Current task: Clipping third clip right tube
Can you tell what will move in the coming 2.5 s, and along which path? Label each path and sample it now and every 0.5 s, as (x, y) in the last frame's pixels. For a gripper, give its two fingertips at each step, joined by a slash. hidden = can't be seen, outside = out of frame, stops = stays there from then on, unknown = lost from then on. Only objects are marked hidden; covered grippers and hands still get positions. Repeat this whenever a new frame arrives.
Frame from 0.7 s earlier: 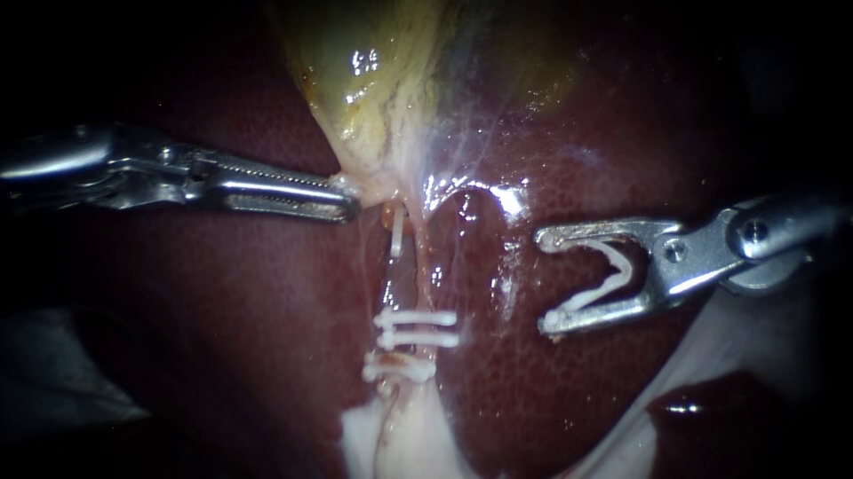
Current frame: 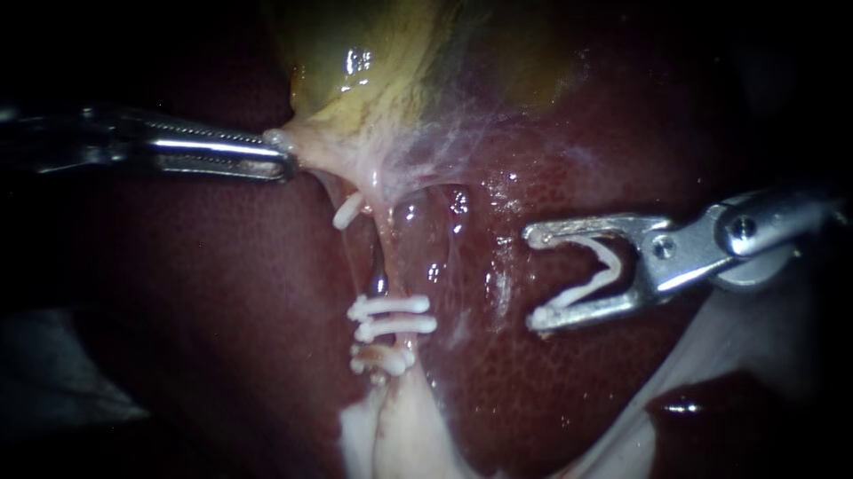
white surgical clip: (581, 271) (515, 266) (450, 261) (395, 256) (385, 253) (382, 251)
right gripper: (526, 234)/(530, 321) (466, 234)/(465, 309) (406, 233)/(400, 298) (354, 232)/(345, 288) (338, 233)/(335, 283) (336, 249)/(335, 271)

